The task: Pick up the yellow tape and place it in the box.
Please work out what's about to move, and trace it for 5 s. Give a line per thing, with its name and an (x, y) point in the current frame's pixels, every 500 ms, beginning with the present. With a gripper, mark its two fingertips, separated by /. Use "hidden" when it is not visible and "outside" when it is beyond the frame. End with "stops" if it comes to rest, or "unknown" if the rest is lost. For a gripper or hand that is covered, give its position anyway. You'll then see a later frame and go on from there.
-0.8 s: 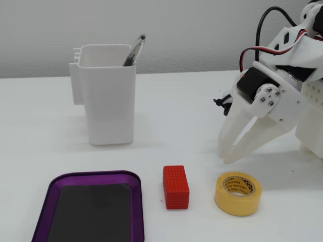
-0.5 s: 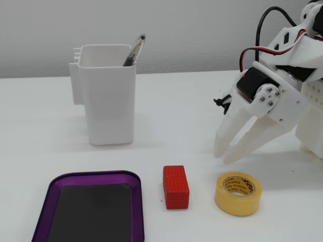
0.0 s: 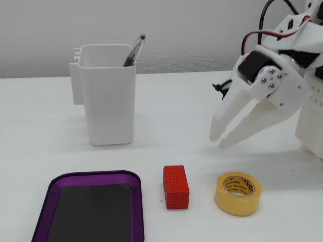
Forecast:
yellow tape roll: (238, 194) (238, 194) (238, 194) (238, 194) (222, 173) (167, 138) (76, 166) (91, 200) (95, 206) stops
gripper: (229, 121)/(228, 119) (227, 123)/(218, 115) (264, 145)/(243, 134) (265, 157)/(244, 145) (262, 168)/(254, 164) (181, 99)/(181, 98) (104, 161)/(103, 160) (126, 177)/(124, 174) (131, 98)/(122, 86) (227, 27)/(214, 20) (228, 125)/(221, 114)

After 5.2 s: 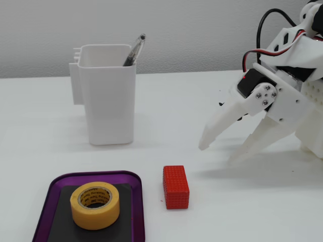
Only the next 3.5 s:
gripper: (233, 135)/(227, 125) (238, 141)/(238, 140) stops

